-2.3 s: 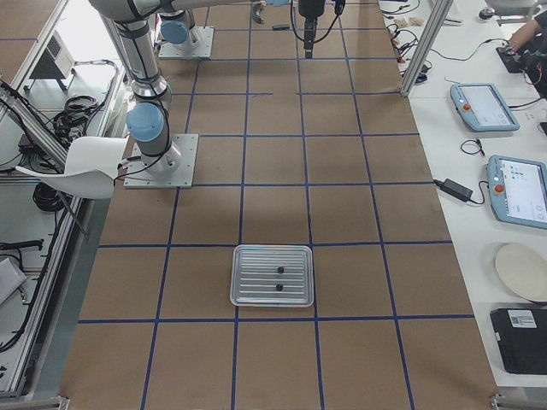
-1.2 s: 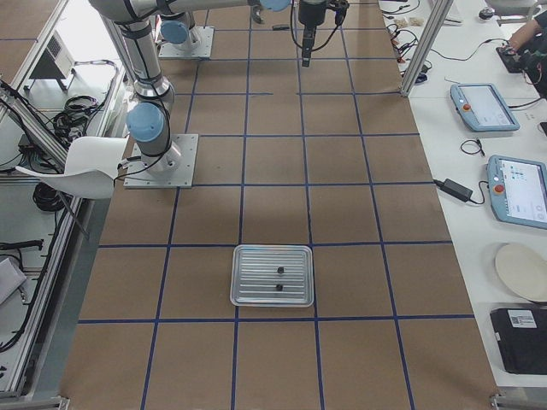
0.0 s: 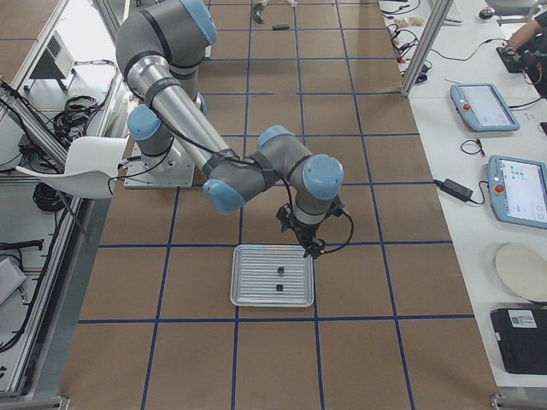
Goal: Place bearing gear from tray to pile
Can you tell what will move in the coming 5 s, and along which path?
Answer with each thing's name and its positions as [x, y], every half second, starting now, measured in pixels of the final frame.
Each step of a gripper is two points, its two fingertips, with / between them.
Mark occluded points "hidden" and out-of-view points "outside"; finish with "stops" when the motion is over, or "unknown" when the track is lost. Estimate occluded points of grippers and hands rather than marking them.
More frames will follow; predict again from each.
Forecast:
robot's right gripper: [286, 230]/[307, 254] [280, 271]/[301, 290] [276, 276]/[294, 291] [281, 283]/[287, 288] [280, 284]/[287, 289] [281, 286]/[285, 288] [282, 284]/[283, 285] [280, 280]/[283, 282] [275, 281]/[290, 293] [275, 285]/[288, 295] [278, 286]/[283, 290]

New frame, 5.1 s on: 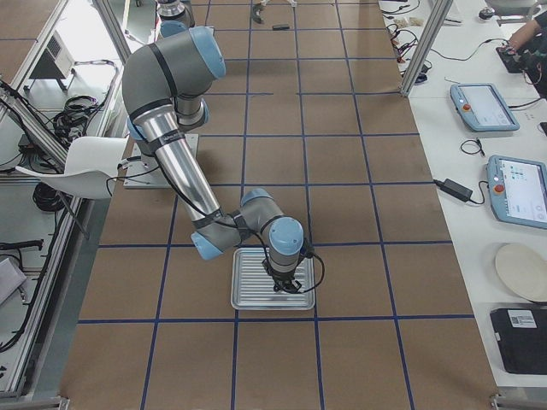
small black bearing gear: [277, 289] [288, 216] [300, 143] [304, 118] [306, 105] [308, 97] stops
robot's left gripper: outside outside outside outside outside outside outside/[302, 5] [307, 36]/[311, 47] [311, 65]/[315, 77] [308, 84]/[312, 97] [309, 89]/[312, 101]
robot's right gripper: [279, 284]/[283, 288] [291, 214]/[294, 219] [302, 138]/[303, 142] [304, 99]/[304, 102] [302, 87]/[301, 91] [308, 86]/[306, 100] [309, 122]/[310, 137] [299, 184]/[302, 202] [294, 243]/[298, 262] [287, 260]/[291, 277] [281, 266]/[285, 281]

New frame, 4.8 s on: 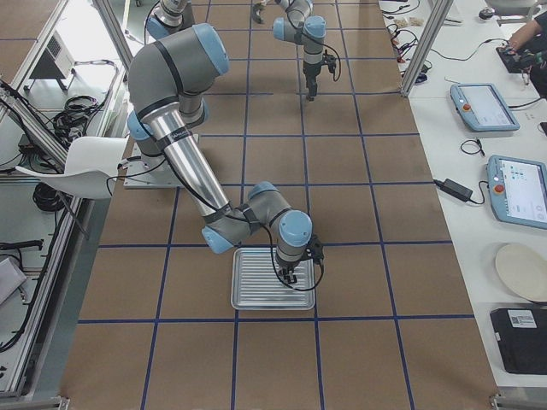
small black bearing gear: [309, 97] [310, 95] [311, 93] [313, 65] [314, 46] hidden hidden hidden hidden hidden hidden
small black bearing gear: [281, 273] [282, 273] [282, 273] [294, 218] [301, 164] [301, 125] [300, 85] stops
robot's left gripper: [309, 88]/[312, 100] [310, 91]/[312, 100] [311, 92]/[312, 95] [317, 59]/[317, 62] [309, 35]/[308, 38] [296, 20]/[296, 22] [286, 16]/[286, 18] [285, 15]/[284, 19] [296, 11]/[294, 18] [303, 31]/[304, 41] [307, 59]/[310, 70]
robot's right gripper: [283, 264]/[287, 281] [281, 268]/[284, 281] [280, 267]/[281, 273] [294, 216]/[296, 222] [306, 148]/[306, 153] [303, 106]/[302, 110] [303, 86]/[301, 89] [302, 81]/[299, 86] [308, 79]/[303, 93] [297, 62]/[294, 79] [287, 54]/[285, 71]

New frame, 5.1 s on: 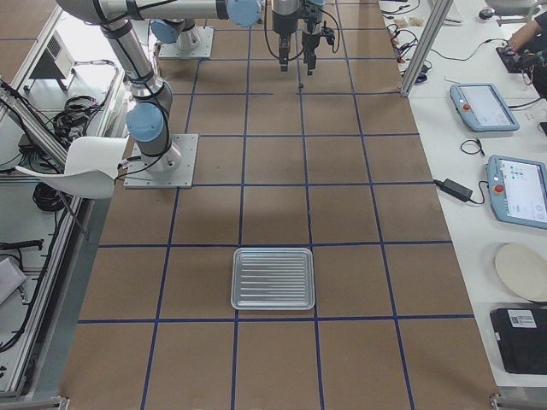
small black bearing gear: [301, 85] [301, 85] [301, 85] [302, 78] [307, 52] hidden hidden hidden hidden hidden hidden
robot's left gripper: [306, 62]/[310, 73] [302, 76]/[307, 88] [301, 81]/[304, 90] [302, 84]/[303, 87] [308, 58]/[308, 61] [304, 22]/[304, 24] [296, 11]/[295, 13] [286, 16]/[286, 18] [285, 14]/[285, 16] [284, 13]/[284, 16] [291, 5]/[291, 12]

